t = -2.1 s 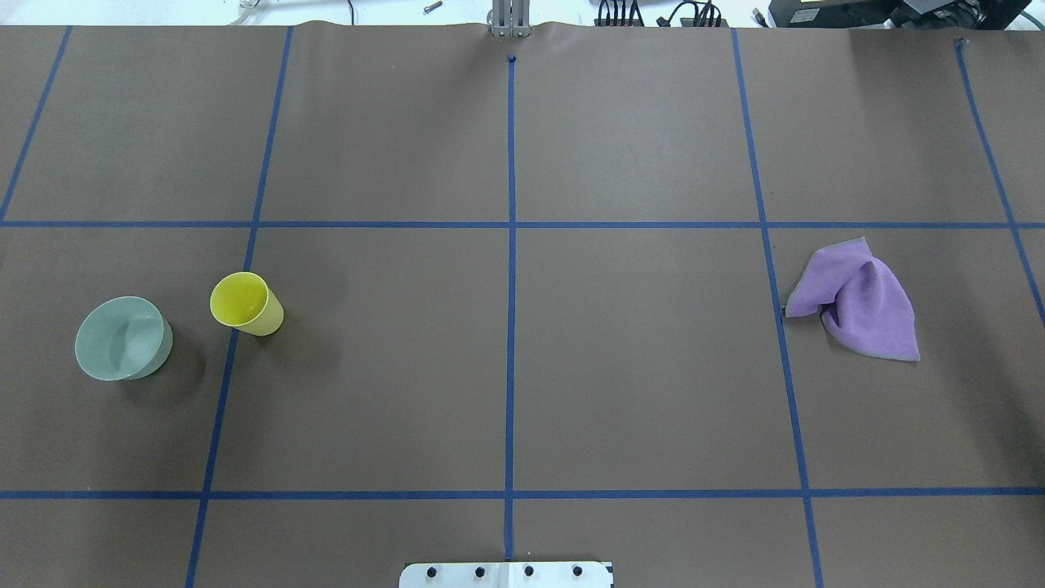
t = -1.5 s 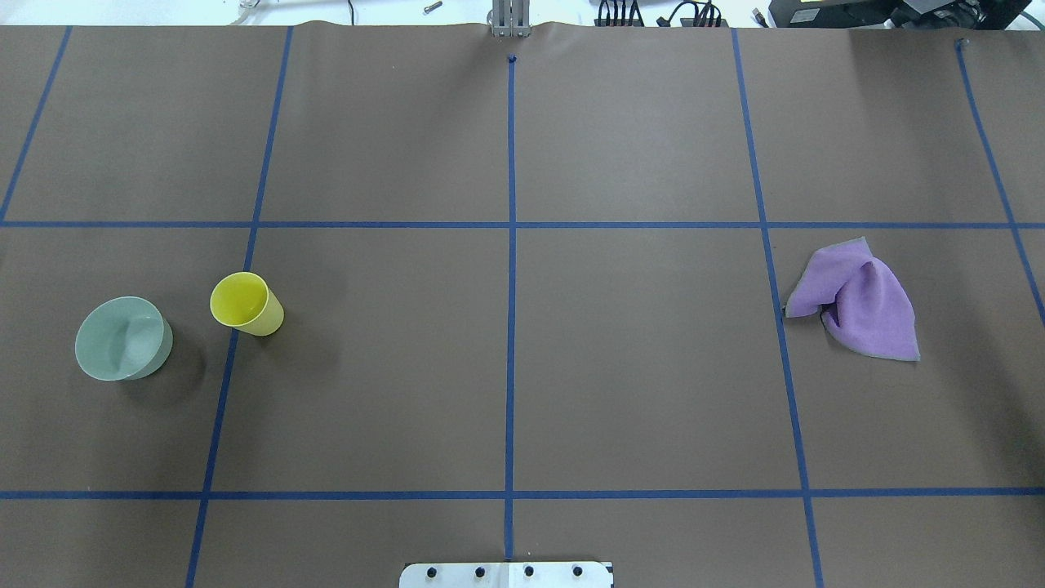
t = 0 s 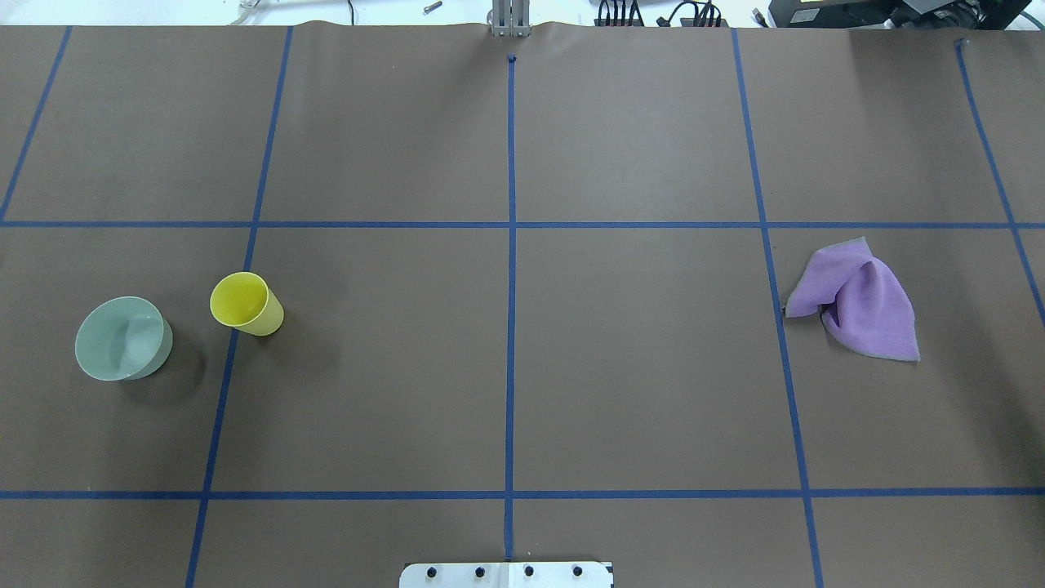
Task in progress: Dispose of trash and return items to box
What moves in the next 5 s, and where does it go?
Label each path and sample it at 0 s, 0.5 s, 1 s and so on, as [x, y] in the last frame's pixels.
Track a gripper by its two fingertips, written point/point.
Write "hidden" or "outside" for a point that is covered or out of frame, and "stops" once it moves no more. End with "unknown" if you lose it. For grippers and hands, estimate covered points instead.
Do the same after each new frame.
pale green bowl: [124, 338] [124, 338] [124, 338] [124, 338] [124, 338] [126, 338] [122, 335] [108, 328] [2, 283] hidden hidden
robot's left gripper: outside outside outside [7, 295]/[71, 293] [50, 325]/[107, 324] [75, 339]/[111, 339] [98, 346]/[101, 346] [57, 325]/[59, 325] outside outside outside
robot's right gripper: outside outside outside outside outside outside outside outside outside [1030, 227]/outside [991, 225]/outside

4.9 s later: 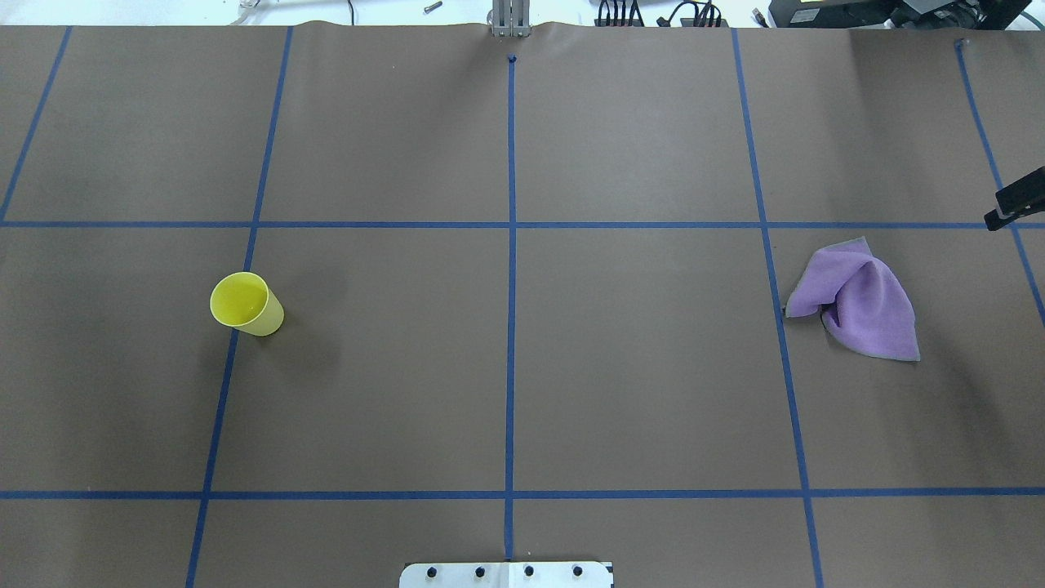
purple cloth: [857, 301] [857, 301] [857, 301] [857, 301] [857, 301] [855, 297] [855, 277] hidden hidden hidden hidden
robot's left gripper: outside outside outside outside outside outside outside outside outside [28, 251]/[69, 235] [144, 260]/[186, 243]
robot's right gripper: [994, 224]/outside [986, 227]/outside [977, 234]/[1042, 234] [917, 259]/[981, 260] [847, 288]/[906, 286] [840, 287]/[870, 285] [874, 257]/[875, 257] [965, 213]/[965, 213] outside outside outside

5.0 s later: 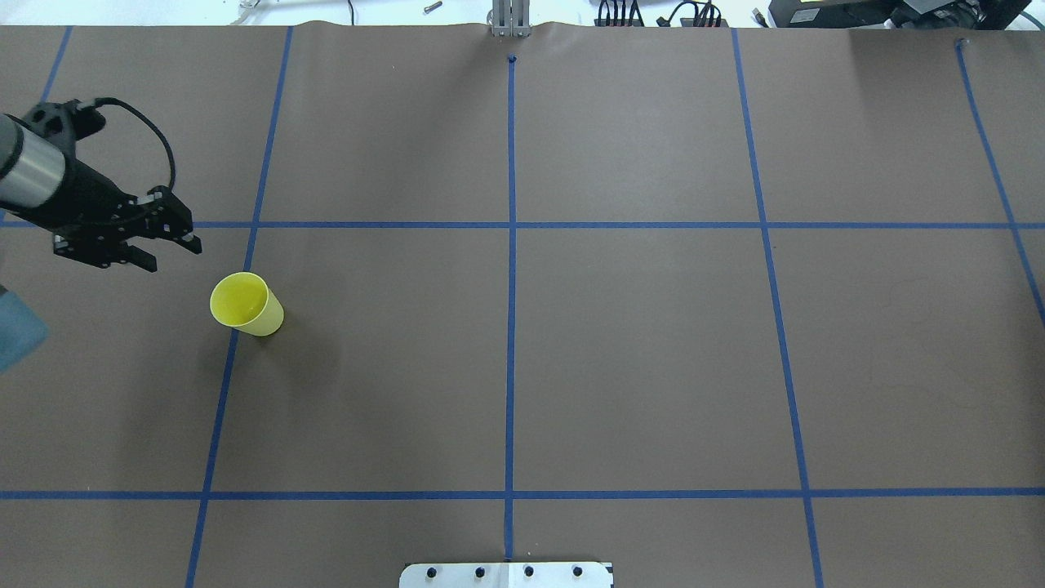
yellow cup: [247, 304] [247, 304] [247, 304] [247, 304] [237, 310] [73, 279] hidden hidden hidden hidden hidden
robot's left gripper: [153, 264]/[195, 248] [200, 299]/[241, 287] [202, 315]/[242, 304] [211, 318]/[231, 312] [216, 314]/[217, 314] [50, 285]/[52, 285] outside outside outside outside outside
robot's right gripper: outside outside outside outside outside [986, 170]/outside [946, 187]/[1015, 184] [940, 191]/[1009, 188] [935, 195]/[1003, 191] [929, 199]/[996, 195] [926, 199]/[993, 196]

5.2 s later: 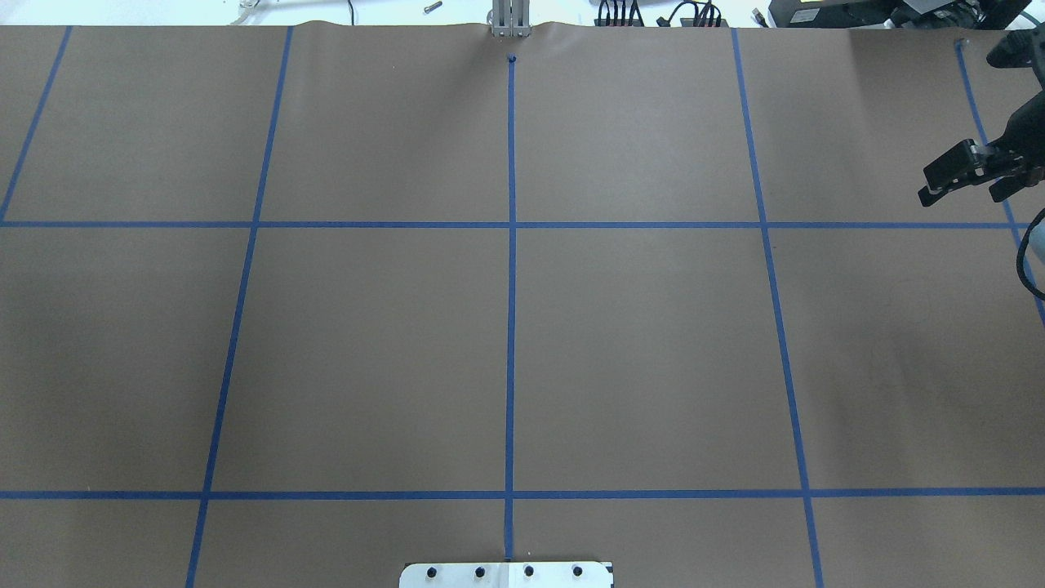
robot's right gripper: [926, 200]/[993, 196] [926, 200]/[993, 197] [926, 199]/[993, 196] [929, 197]/[997, 194] [938, 201]/[1007, 199] [988, 225]/outside [1019, 227]/outside [1029, 223]/outside stops

